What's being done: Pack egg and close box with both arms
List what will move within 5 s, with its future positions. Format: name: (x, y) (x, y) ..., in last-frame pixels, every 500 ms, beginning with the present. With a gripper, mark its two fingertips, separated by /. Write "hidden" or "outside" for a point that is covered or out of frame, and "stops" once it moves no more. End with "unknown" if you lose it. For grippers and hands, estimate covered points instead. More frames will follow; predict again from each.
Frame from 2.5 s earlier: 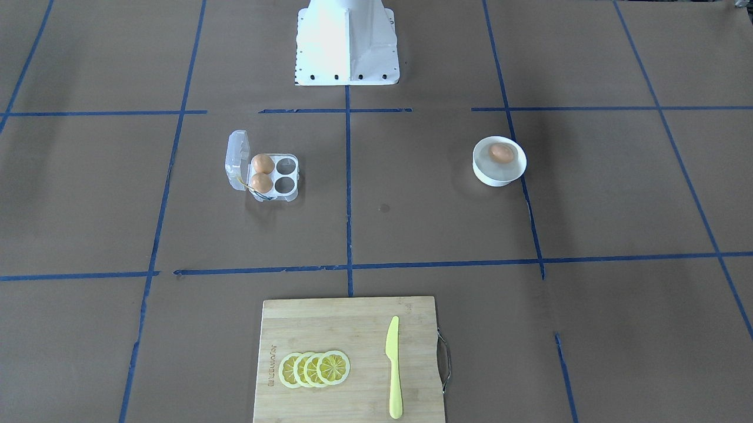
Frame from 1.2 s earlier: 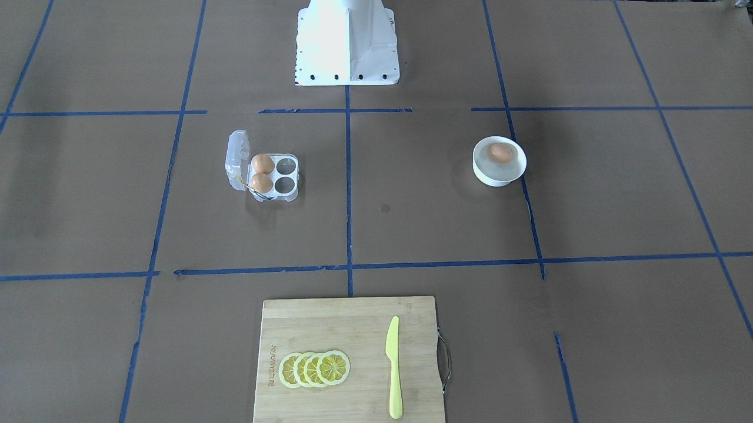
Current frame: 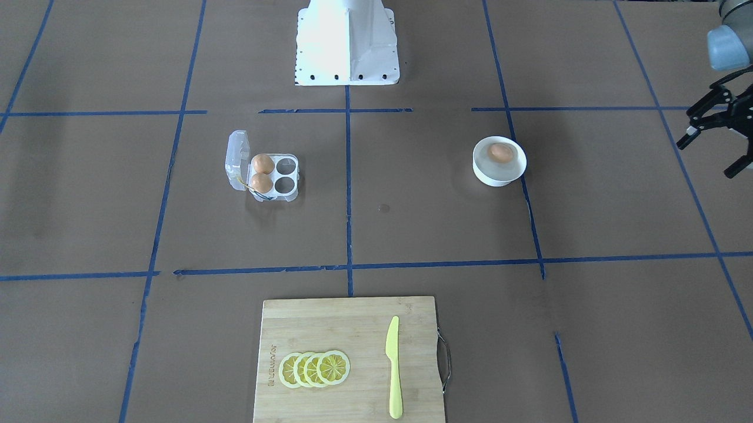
robot's left gripper: (727, 175)/(682, 149) (607, 164)/(573, 152) (555, 158)/(526, 154) (517, 164)/(489, 166) (512, 161)/(486, 163) (510, 155)/(484, 158) stops

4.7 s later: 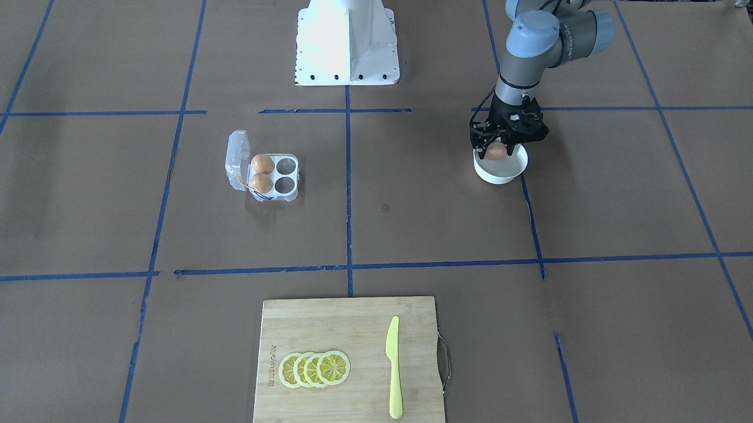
brown egg: (495, 150) (490, 154) (485, 157) (449, 155) (385, 147) (322, 139) (287, 139) (282, 147) (278, 153) stops
robot's left gripper: (507, 155)/(481, 158) (507, 155)/(482, 158) (517, 164)/(489, 164) (461, 166)/(433, 159) (382, 150)/(361, 132) (318, 142)/(297, 123) (284, 155)/(262, 139) (284, 161)/(262, 148) (284, 163)/(262, 151) (284, 164)/(262, 154) (284, 166)/(263, 158)

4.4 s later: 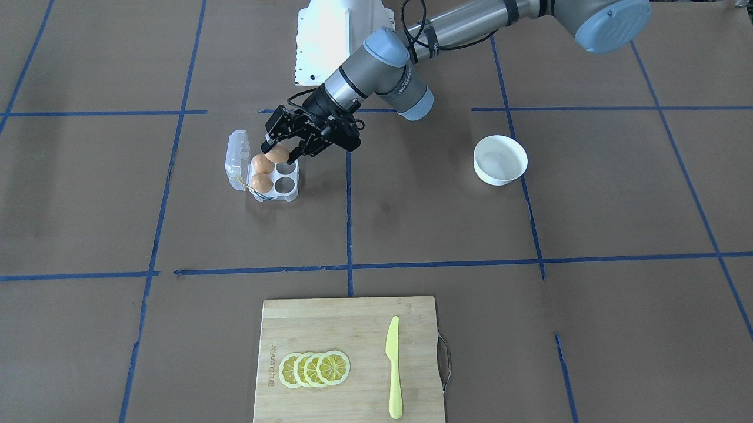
robot's left gripper: (284, 163)/(262, 153) (284, 166)/(263, 158) (284, 165)/(263, 157) (286, 165)/(262, 155) (287, 164)/(261, 152) (297, 158)/(264, 140) (359, 165)/(322, 146) (484, 191)/(440, 173) (710, 215)/(652, 195) outside outside

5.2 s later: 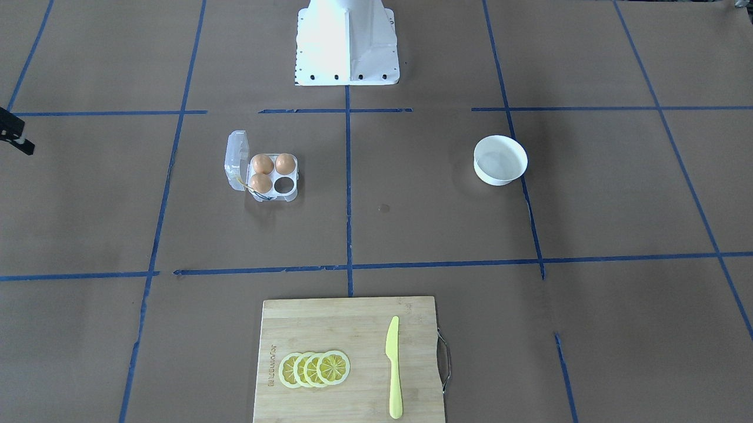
robot's right gripper: (31, 153)/outside (152, 159)/(134, 162) (257, 150)/(257, 150) (254, 163)/(254, 163) (167, 186)/(135, 186) outside outside outside outside outside outside

